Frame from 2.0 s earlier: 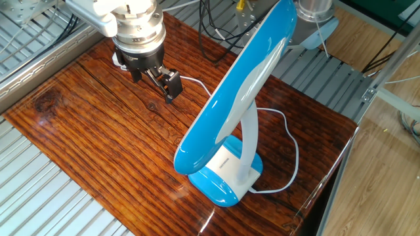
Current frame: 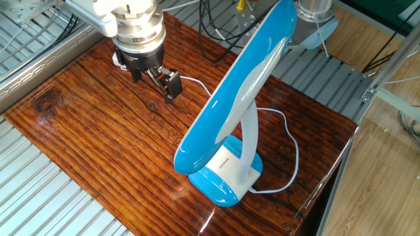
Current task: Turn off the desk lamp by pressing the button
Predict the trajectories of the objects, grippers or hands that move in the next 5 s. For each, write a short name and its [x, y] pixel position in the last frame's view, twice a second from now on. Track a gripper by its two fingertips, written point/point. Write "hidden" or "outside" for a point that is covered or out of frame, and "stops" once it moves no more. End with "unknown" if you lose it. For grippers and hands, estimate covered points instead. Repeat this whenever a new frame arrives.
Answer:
gripper: [168, 98]/[139, 79] [168, 98]/[139, 79] [168, 98]/[139, 79] [149, 100]/[148, 100] [147, 105]/[146, 105] [157, 110]/[156, 109] [170, 114]/[169, 113] [174, 119]/[174, 119] [176, 123]/[175, 122] [185, 121]/[184, 121] [192, 122]/[191, 122]

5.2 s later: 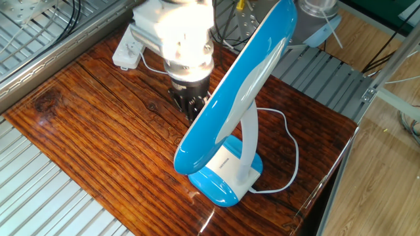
gripper: [195, 127]/[195, 127] [202, 136]/[201, 136] [204, 141]/[203, 140] [204, 147]/[204, 147] [204, 151]/[204, 150] [206, 151]/[206, 151] [208, 153]/[208, 153] [207, 155]/[207, 155] [208, 155]/[208, 154] [208, 151]/[208, 150] [210, 151]/[210, 151]

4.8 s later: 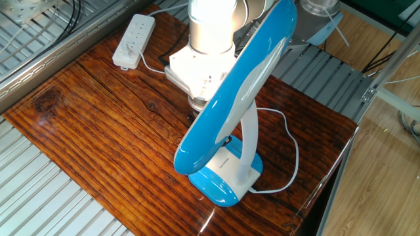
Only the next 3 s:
gripper: [209, 151]/[208, 150] [210, 152]/[210, 152] [209, 153]/[209, 153] [210, 153]/[210, 152] [212, 154]/[211, 153] [210, 149]/[210, 149] [205, 140]/[204, 140]

